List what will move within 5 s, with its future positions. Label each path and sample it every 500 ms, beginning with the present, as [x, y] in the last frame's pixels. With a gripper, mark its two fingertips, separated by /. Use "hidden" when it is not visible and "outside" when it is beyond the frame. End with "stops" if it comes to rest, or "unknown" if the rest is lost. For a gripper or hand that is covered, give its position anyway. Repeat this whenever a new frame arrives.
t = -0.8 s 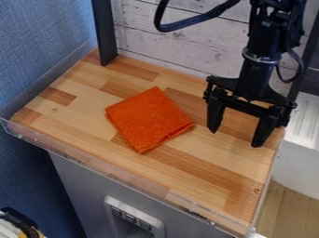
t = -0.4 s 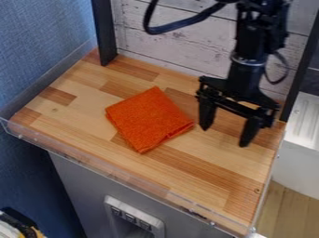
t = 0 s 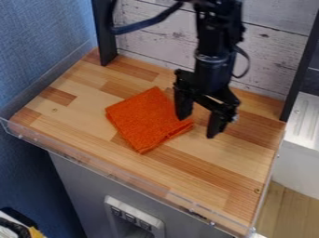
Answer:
orange folded cloth: [149, 119] [149, 119] [149, 119] [149, 119] [149, 119] [150, 115] [150, 109] [147, 100] [140, 94] [132, 91] [127, 95]
black robot gripper: [181, 120]/[210, 138] [163, 108]/[184, 124] [145, 95]/[159, 110] [146, 92]/[149, 104] [147, 106]/[145, 120] [148, 111]/[148, 119] [148, 110]/[149, 114] [144, 101]/[147, 104] [137, 96]/[142, 98] [130, 92]/[144, 95] [135, 86]/[163, 92]

